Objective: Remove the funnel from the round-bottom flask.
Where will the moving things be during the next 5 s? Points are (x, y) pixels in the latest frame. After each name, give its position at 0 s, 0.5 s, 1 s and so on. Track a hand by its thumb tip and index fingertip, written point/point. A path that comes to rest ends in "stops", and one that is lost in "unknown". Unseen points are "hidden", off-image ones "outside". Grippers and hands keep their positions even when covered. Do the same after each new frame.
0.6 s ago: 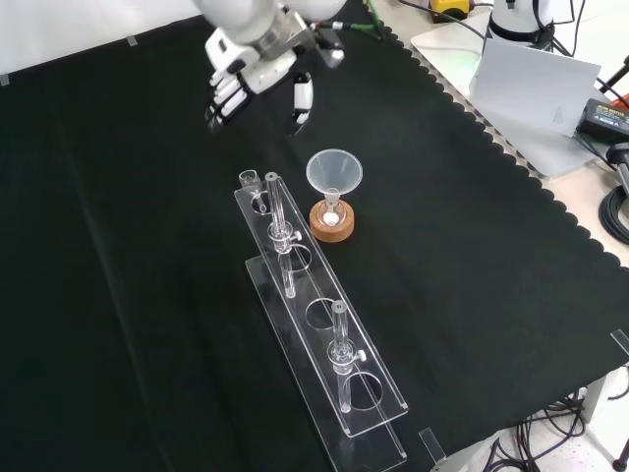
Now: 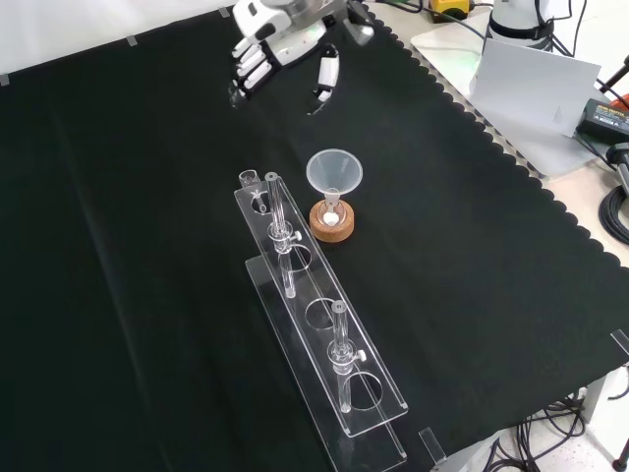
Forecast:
white five-fingered robot hand: (311, 112)/(236, 104) (349, 121)/(268, 115) (387, 130)/(300, 126) (400, 149)/(310, 148) (405, 169)/(315, 173) (400, 180)/(308, 186) (392, 186)/(301, 192) (382, 186)/(297, 197) (375, 184)/(297, 198) (372, 181)/(299, 194) (371, 177)/(300, 186)

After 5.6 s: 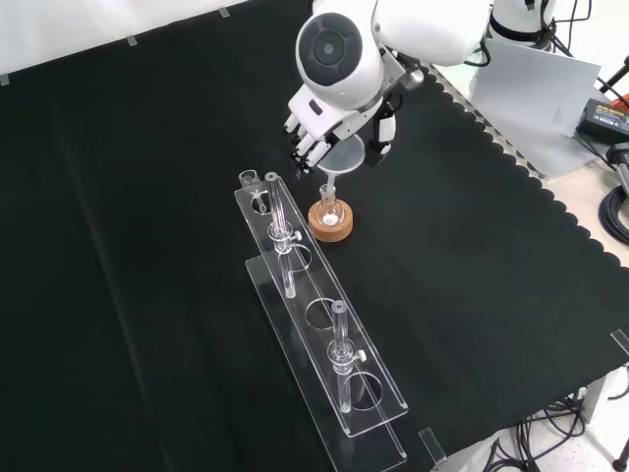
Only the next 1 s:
translucent plastic funnel: (337, 156) (337, 130) (337, 104)
white five-fingered robot hand: (370, 164)/(298, 176) (371, 140)/(295, 148) (371, 116)/(293, 121)

